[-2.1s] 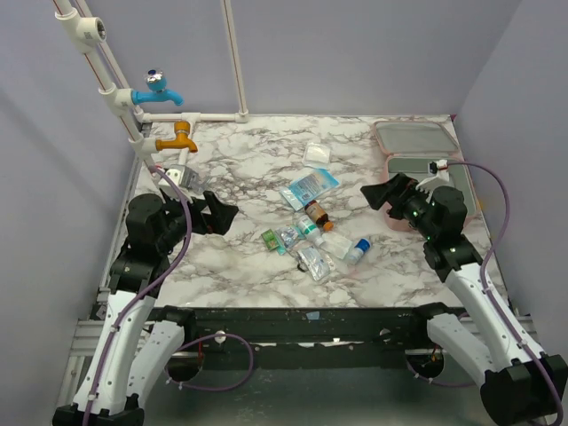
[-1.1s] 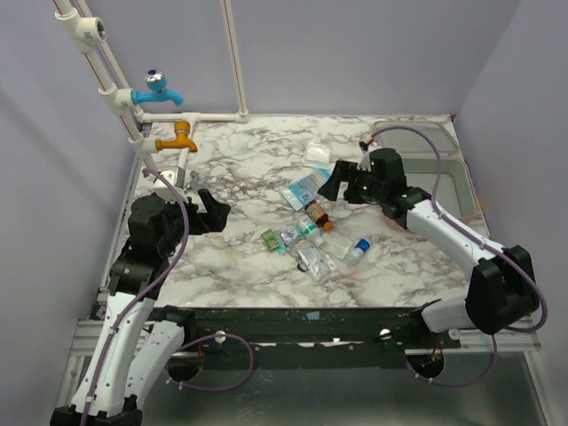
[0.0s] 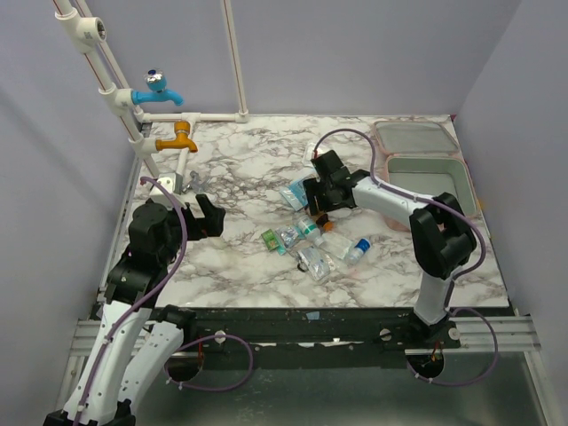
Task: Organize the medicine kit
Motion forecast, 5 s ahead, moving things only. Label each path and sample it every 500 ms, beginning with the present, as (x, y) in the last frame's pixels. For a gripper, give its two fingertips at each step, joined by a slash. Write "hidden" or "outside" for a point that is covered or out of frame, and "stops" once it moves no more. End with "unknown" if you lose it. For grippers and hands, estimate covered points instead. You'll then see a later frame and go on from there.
pink medicine case with lid: (425, 177) (425, 177) (425, 177) (425, 177) (425, 177) (425, 177) (421, 177) (415, 176) (404, 174) (393, 172) (390, 172)
brown bottle with orange cap: (318, 215) (318, 215) (328, 207) (348, 190) (388, 175) (408, 171) (398, 183) (386, 187) (369, 179) (358, 173) (357, 173)
robot's left gripper: (191, 211)/(223, 209) (191, 211)/(223, 210) (192, 212)/(224, 210) (199, 213)/(231, 214) (204, 214)/(236, 217) (204, 214)/(235, 217) (203, 214)/(235, 217) (202, 214)/(235, 217) stops
robot's right gripper: (312, 212)/(331, 207) (310, 215)/(322, 210) (314, 213)/(324, 209) (344, 186)/(354, 184) (386, 166)/(397, 167) (405, 166)/(416, 167) (396, 187)/(406, 187) (381, 184)/(391, 185) (362, 175)/(371, 177) (353, 168)/(362, 172) (351, 167)/(366, 174)

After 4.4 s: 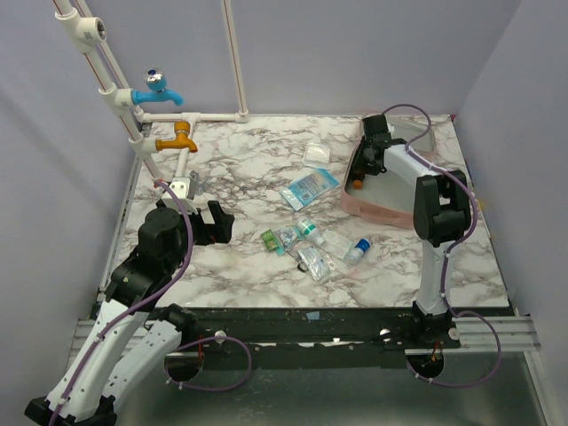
pink medicine case with lid: (393, 172) (391, 172) (388, 171) (387, 171) (386, 170) (378, 168) (366, 166) stops
brown bottle with orange cap: (359, 173) (357, 173) (356, 172) (356, 172) hidden hidden hidden (339, 177) stops
flat blue pouch: (310, 189) (310, 189) (310, 189) (310, 189) (309, 189) (305, 189) (297, 189) stops
robot's right gripper: (354, 169)/(362, 172) (351, 168)/(366, 175) (353, 158)/(370, 165) (328, 177)/(344, 180) (338, 184)/(338, 184) (336, 190)/(336, 190) (329, 199)/(338, 197) (313, 145)/(331, 143) (297, 148)/(314, 147) (294, 161)/(310, 159) (294, 153)/(310, 151)

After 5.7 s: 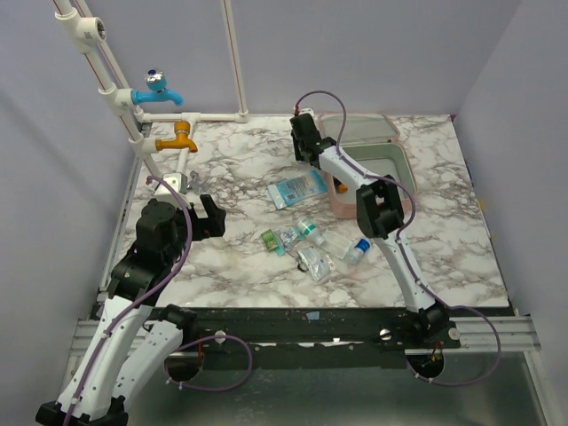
white gauze packet: (308, 159) hidden hidden hidden (365, 177) (364, 183) (362, 179) (360, 175) stops
robot's left gripper: (191, 212)/(223, 210) (190, 212)/(223, 210) (189, 212)/(222, 209) (194, 212)/(226, 212) (199, 214)/(230, 213) (200, 214)/(231, 214) (211, 216)/(240, 216) (232, 225)/(260, 223) (239, 237)/(266, 231) (244, 248)/(270, 239) (252, 249)/(278, 239)
robot's right gripper: (300, 155)/(307, 154) (297, 156)/(297, 156) (283, 160)/(283, 160) (306, 151)/(306, 151) (360, 162)/(360, 162) (360, 170)/(360, 170) (357, 162)/(360, 164) (356, 157)/(371, 166) (320, 175)/(339, 177) (306, 220)/(324, 215) (303, 232)/(319, 227)

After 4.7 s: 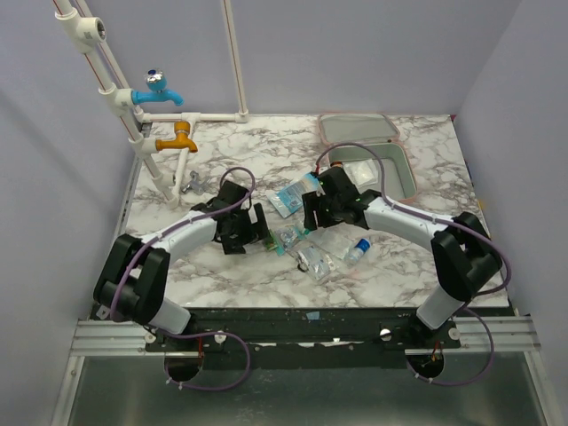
white bottle with teal label: (310, 231) (310, 231) (310, 231) hidden hidden hidden hidden hidden (386, 178) stops
small green box: (270, 240) (270, 240) (270, 240) (271, 241) (268, 239) (282, 216) (311, 193) (335, 186) (344, 186) (348, 188) (346, 195)
robot's left gripper: (247, 250)/(272, 240) (256, 247)/(279, 237) (265, 244)/(279, 238) (270, 242)/(278, 239) (267, 241)/(275, 238) (280, 220)/(288, 218) (312, 191)/(319, 190) (334, 184)/(342, 183) (343, 187)/(350, 185) (346, 188)/(353, 186) (343, 197)/(352, 196)
robot's right gripper: (305, 226)/(322, 221) (305, 234)/(318, 230) (305, 234)/(316, 230) (308, 231)/(319, 228) (316, 208)/(328, 205) (345, 181)/(358, 181) (369, 174)/(382, 175) (382, 171)/(393, 170) (383, 162)/(401, 163) (377, 153)/(397, 156) (367, 160)/(386, 166)

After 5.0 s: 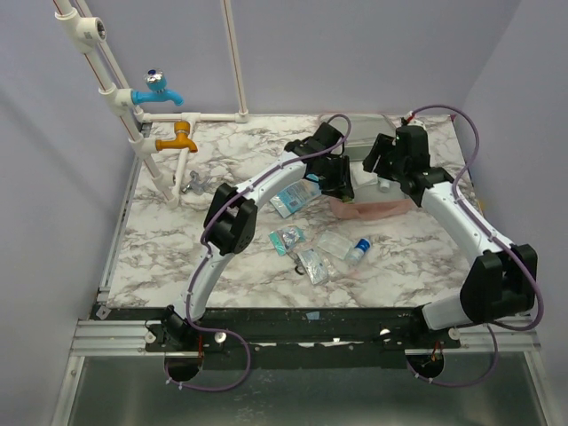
white roll with blue end: (358, 251) (358, 251) (358, 251) (358, 251) (357, 252) (359, 251) (364, 228) (363, 199) (359, 177) (362, 179) (365, 185)
robot's left gripper: (343, 197)/(352, 196) (344, 196)/(359, 193) (339, 197)/(357, 195) (336, 180)/(356, 181) (308, 200)/(333, 203) (280, 216)/(307, 222) (269, 229)/(294, 234) (270, 235)/(290, 239) (271, 226)/(288, 228) (274, 229)/(289, 231) (281, 227)/(292, 228)
robot's right gripper: (366, 162)/(385, 168) (359, 191)/(380, 198) (359, 223)/(378, 234) (358, 242)/(375, 253) (358, 248)/(370, 256) (361, 250)/(365, 253) (366, 230)/(366, 230) (367, 191)/(367, 191) (363, 175)/(363, 175) (363, 180)/(363, 180) (366, 182)/(372, 185)

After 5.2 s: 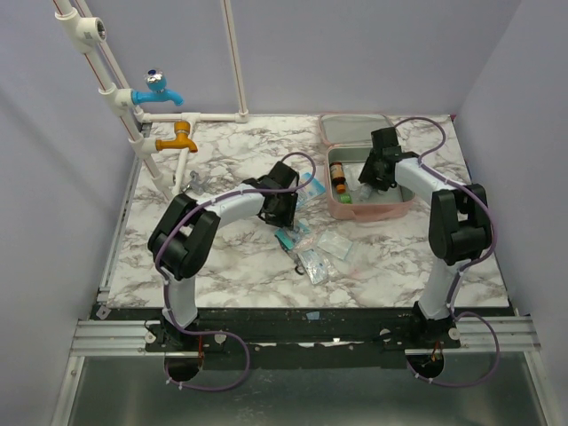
small clear packet with teal edge: (292, 234) (291, 234) (290, 231) (300, 212) (324, 189) (340, 188) (352, 189) (356, 191) (353, 192) stops
robot's left gripper: (284, 226)/(291, 227) (289, 227)/(290, 227) (285, 225)/(286, 225) (298, 205)/(299, 206) (320, 180)/(321, 180) (338, 182)/(339, 182) (353, 182)/(354, 182) (355, 181)/(356, 181) (349, 189)/(352, 189) (341, 187)/(356, 189) (342, 153)/(360, 157)
robot's right gripper: (364, 182)/(375, 187) (365, 168)/(380, 175) (356, 182)/(371, 189) (338, 211)/(353, 215) (335, 231)/(349, 234) (331, 251)/(344, 254) (333, 256)/(346, 258) (334, 256)/(347, 258) (334, 256)/(348, 259) (335, 253)/(351, 257) (339, 242)/(357, 245)

